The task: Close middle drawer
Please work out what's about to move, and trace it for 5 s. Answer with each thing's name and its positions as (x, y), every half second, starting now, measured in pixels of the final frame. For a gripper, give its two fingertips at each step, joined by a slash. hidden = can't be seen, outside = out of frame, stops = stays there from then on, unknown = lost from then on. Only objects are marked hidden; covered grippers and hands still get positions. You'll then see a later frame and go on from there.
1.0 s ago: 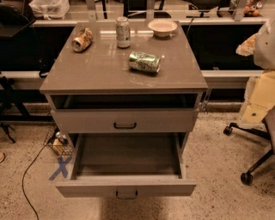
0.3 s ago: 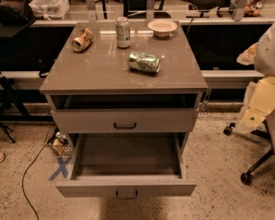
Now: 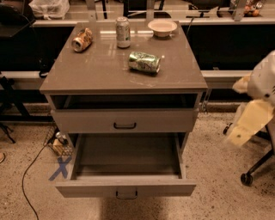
gray drawer with black handle: (127, 165) (127, 165) (127, 165) (127, 165) (127, 165) (127, 165) (127, 165) (127, 165) (127, 164) (128, 156) (128, 153)
wheeled office chair: (266, 140) (267, 158) (270, 177) (270, 176) hidden hidden hidden hidden hidden hidden hidden
robot gripper: (226, 145)/(233, 87) (193, 171)/(208, 124) (157, 192)/(181, 155) (156, 191)/(182, 155) (157, 195)/(182, 165) (160, 200)/(180, 179) (166, 203)/(176, 191) (168, 203)/(171, 198) (163, 196)/(165, 192) (158, 185)/(160, 182) (156, 179)/(158, 176)

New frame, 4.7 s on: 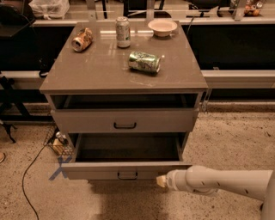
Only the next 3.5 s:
gray drawer with black handle: (128, 153) (128, 153) (128, 152) (128, 148) (128, 144) (127, 141) stops
wheeled office chair: hidden hidden hidden hidden (245, 212) (258, 192) (257, 170) (258, 164)
robot gripper: (157, 181)/(159, 178) (156, 178)/(157, 175) (154, 175)/(156, 173) (150, 168)/(152, 166) (148, 162)/(150, 159) (144, 154)/(146, 151) (151, 155)/(153, 152) (157, 156)/(159, 153)

